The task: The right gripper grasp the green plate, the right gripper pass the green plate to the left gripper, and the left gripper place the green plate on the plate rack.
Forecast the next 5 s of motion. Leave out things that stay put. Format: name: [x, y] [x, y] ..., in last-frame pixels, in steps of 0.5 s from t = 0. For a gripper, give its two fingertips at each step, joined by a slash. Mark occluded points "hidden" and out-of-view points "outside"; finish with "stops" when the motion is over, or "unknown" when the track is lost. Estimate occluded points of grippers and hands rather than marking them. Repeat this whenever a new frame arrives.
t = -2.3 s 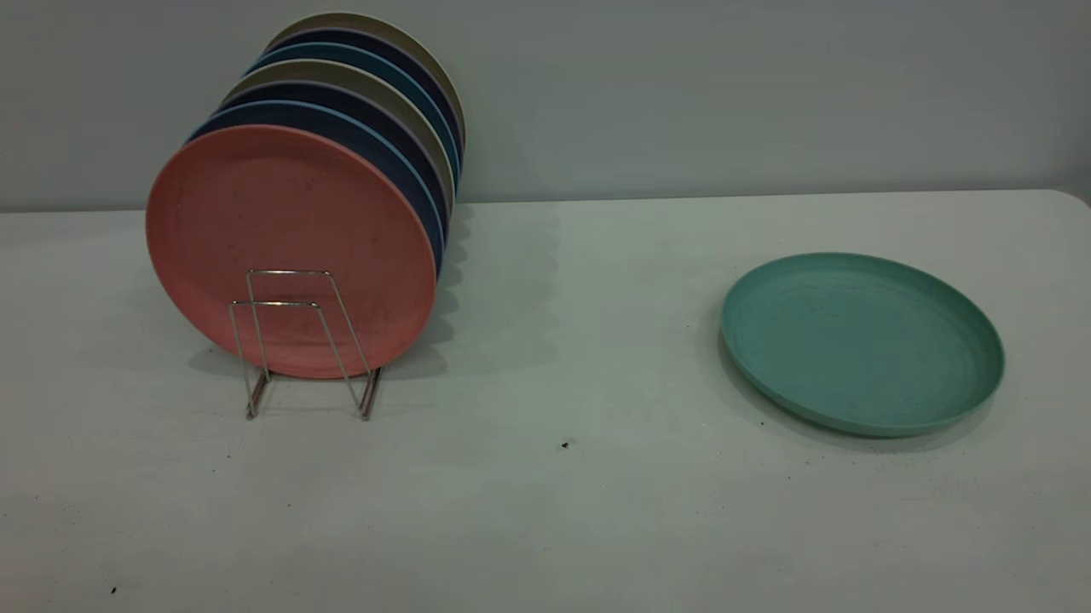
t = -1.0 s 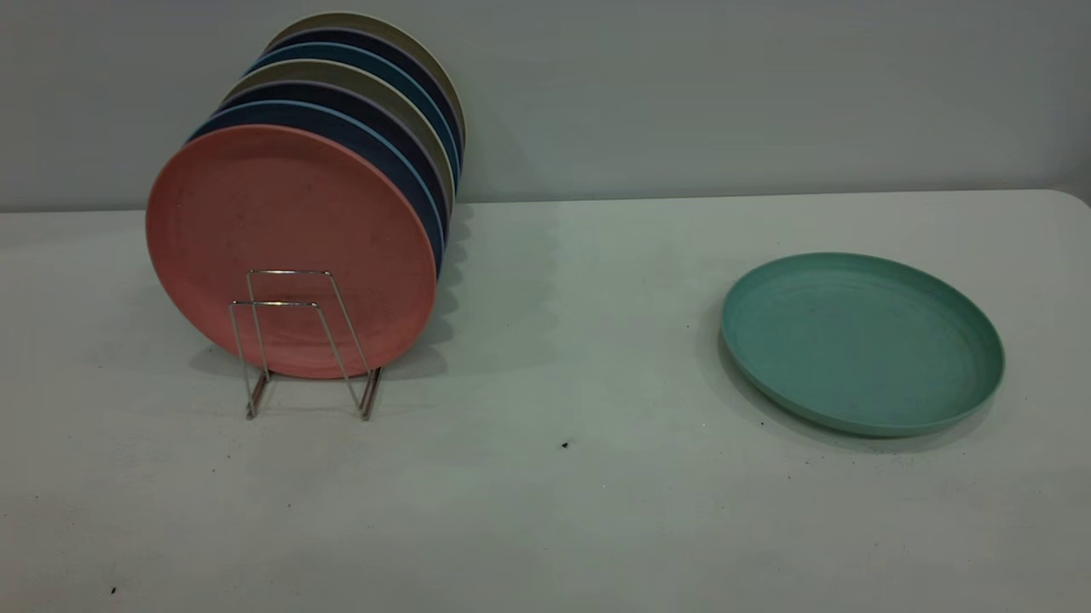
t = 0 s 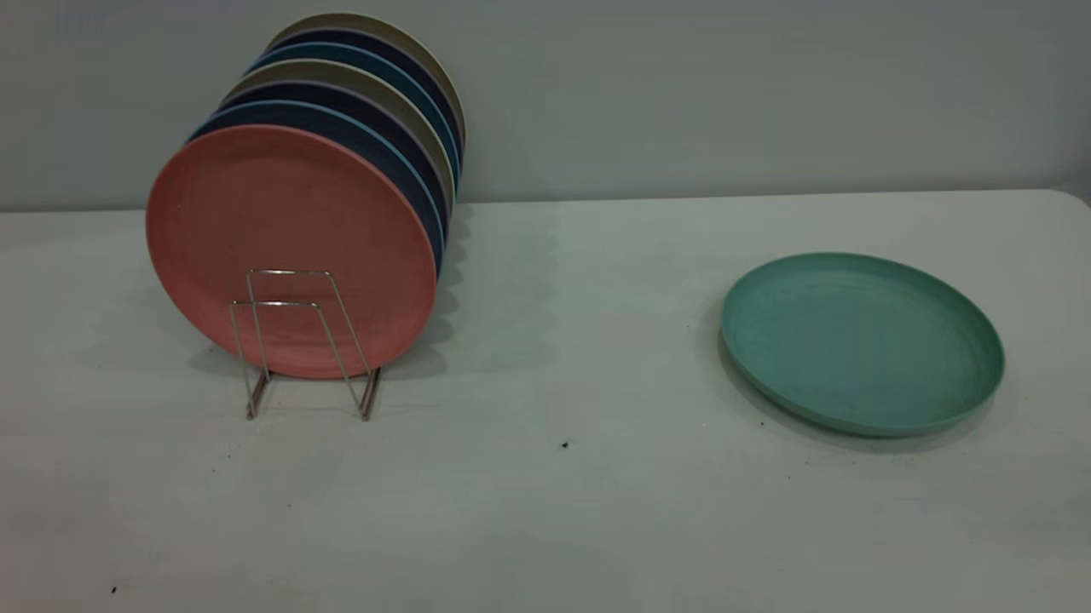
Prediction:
green plate: [863, 344] [863, 344] [863, 344] [863, 344] [852, 340] [831, 332] [810, 324] [720, 320] [680, 281] [638, 276] [559, 245]
robot's left gripper: outside outside [131, 37]/[183, 31] [421, 181]/[471, 180] [449, 214]/[500, 212] [450, 215]/[501, 213] [479, 256]/[531, 244] [535, 260]/[586, 244] [532, 265]/[582, 253] [558, 253]/[584, 248] [546, 239]/[561, 237]
robot's right gripper: outside outside [959, 252]/[1032, 252] [977, 295]/[1034, 318] [968, 335]/[1015, 363] [951, 354]/[979, 375] [937, 343]/[937, 344] [822, 326]/[823, 326] [799, 269]/[800, 269] [743, 281]/[744, 282] [764, 215]/[781, 231]

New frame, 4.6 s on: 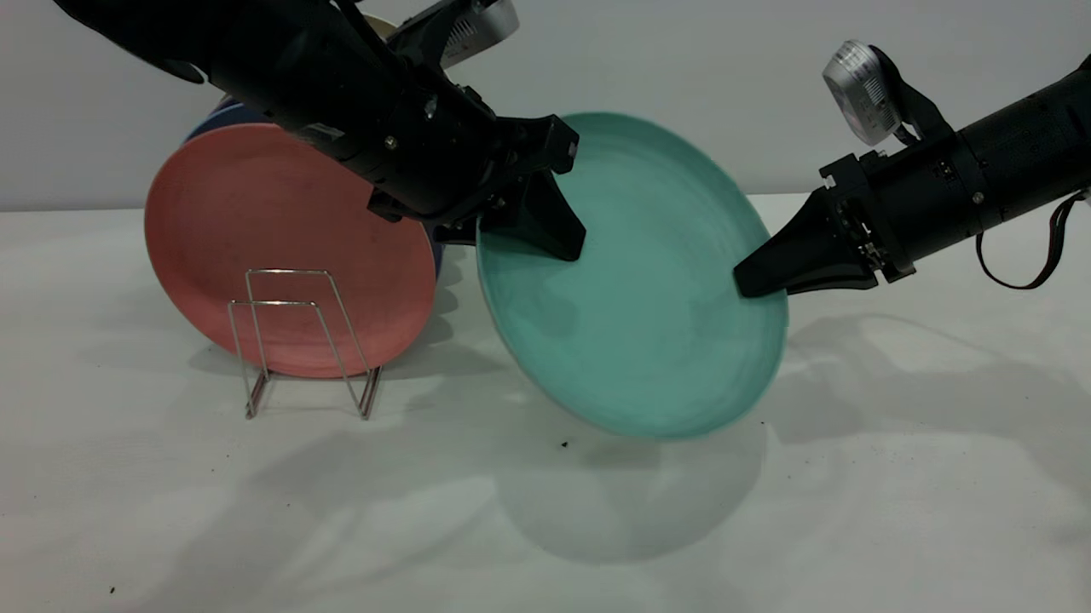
green plate: [632, 276] [549, 241] [445, 201] [310, 154] [174, 107] [186, 133] [203, 171] [225, 222] [233, 243] [217, 265] [215, 272]
robot's left gripper: [562, 251]/[580, 247] [535, 236]/[550, 234] [324, 140]/[336, 140] [156, 6]/[156, 21] [178, 13]/[172, 32] [198, 68]/[192, 85] [213, 99]/[207, 115] [230, 149]/[225, 164] [238, 174]/[234, 188] [239, 174]/[234, 193] [242, 169]/[231, 204]
robot's right gripper: [743, 282]/[744, 283] [782, 181]/[802, 202] outside/[981, 5] [1070, 45]/[1088, 88] outside outside outside outside stops

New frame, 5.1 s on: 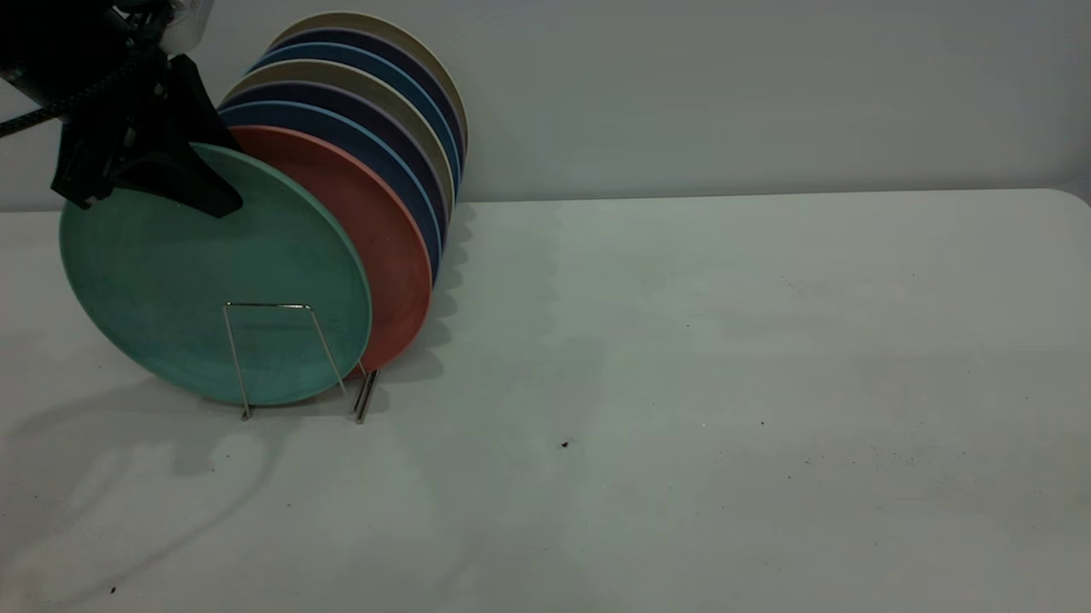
green plate: [216, 272] [238, 276] [273, 282] stops
robot's left gripper: [242, 169]/[231, 204] [252, 158]/[244, 196] [250, 134]/[244, 176] outside/[151, 4] outside outside outside outside outside outside outside

